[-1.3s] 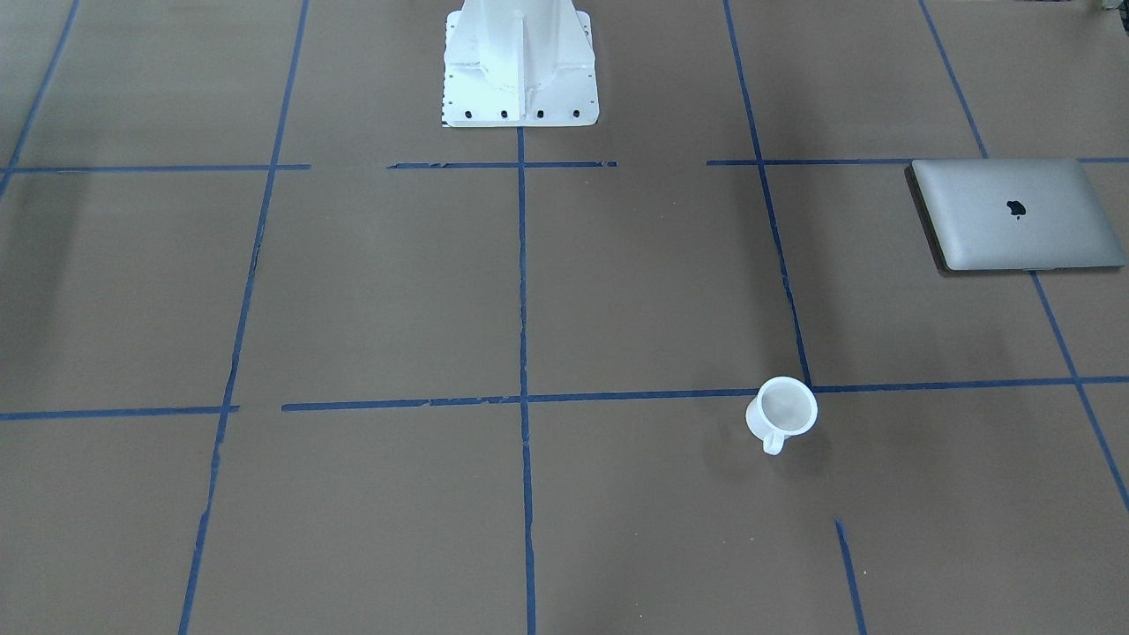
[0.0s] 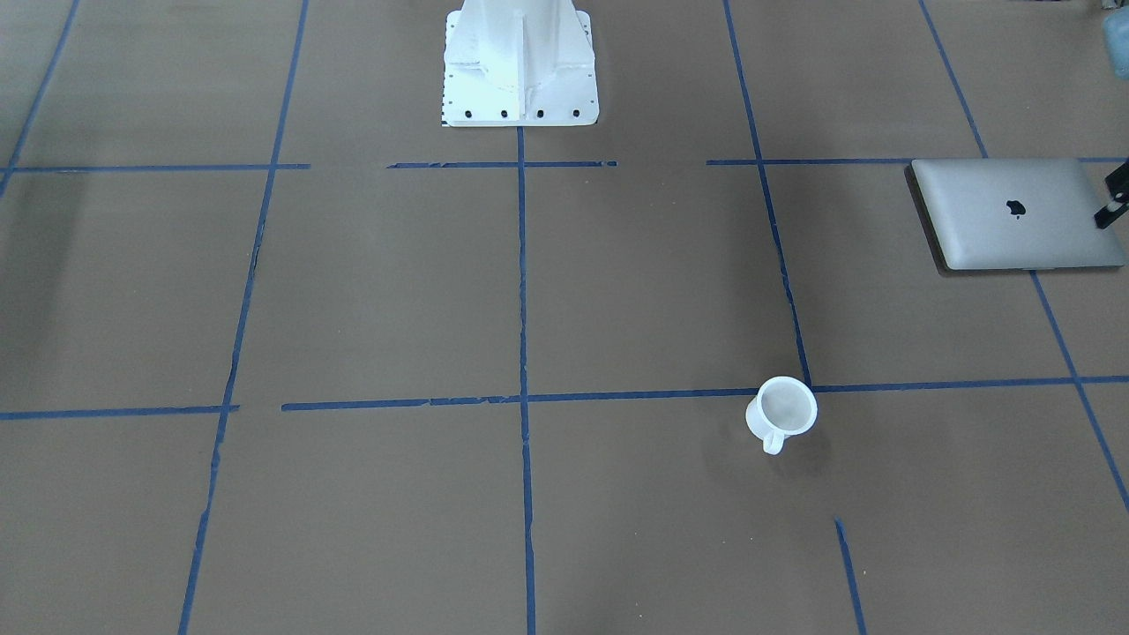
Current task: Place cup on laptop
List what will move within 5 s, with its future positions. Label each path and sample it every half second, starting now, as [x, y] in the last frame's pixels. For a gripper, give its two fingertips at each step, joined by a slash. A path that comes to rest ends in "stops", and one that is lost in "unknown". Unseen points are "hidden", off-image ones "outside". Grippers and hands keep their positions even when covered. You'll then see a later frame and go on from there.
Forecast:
white cup with handle: [781, 413] [781, 413] [781, 413] [781, 413] [781, 413] [802, 392] [841, 355] [931, 283] [1030, 206] [1041, 201] [1043, 202]
robot's left gripper: outside/[1072, 245] [883, 383]/[816, 363] [822, 447]/[753, 430] [807, 460]/[741, 443] [797, 460]/[747, 447] [777, 456]/[766, 454] [835, 413]/[822, 411] [963, 306]/[952, 304] [1049, 239]/[1038, 239] [1064, 243]/[1054, 243] [1067, 239]/[1057, 240]

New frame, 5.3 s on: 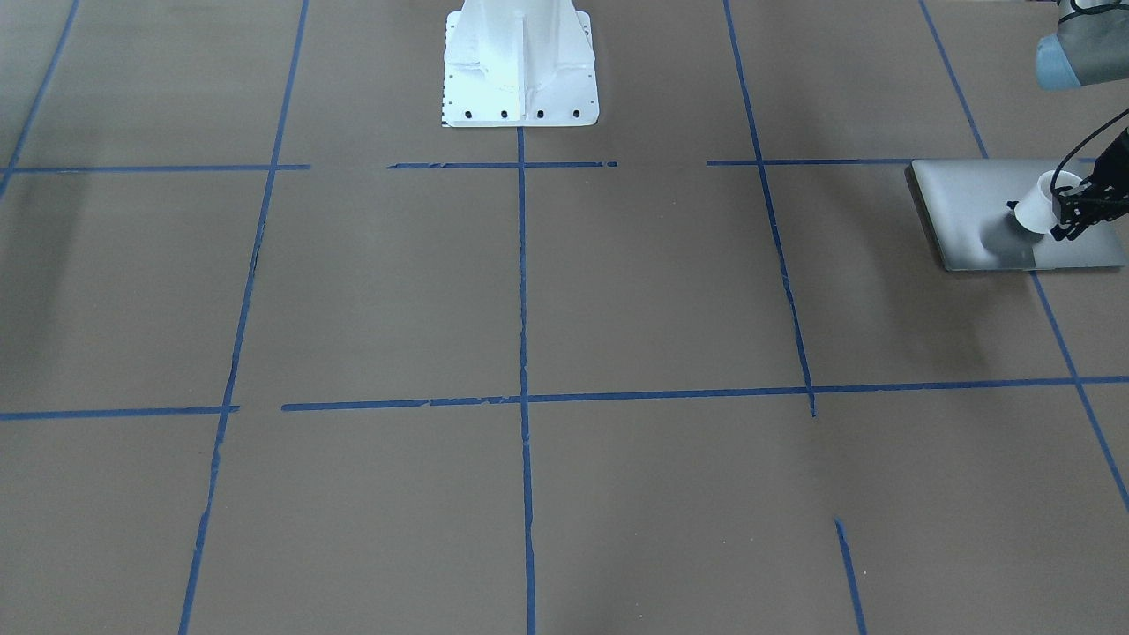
robot's left gripper: [1064, 237]/[1054, 238] [1056, 234]/[1047, 234] [1059, 234]/[1040, 234] [1075, 227]/[1020, 225] outside/[1098, 193] outside outside outside outside stops

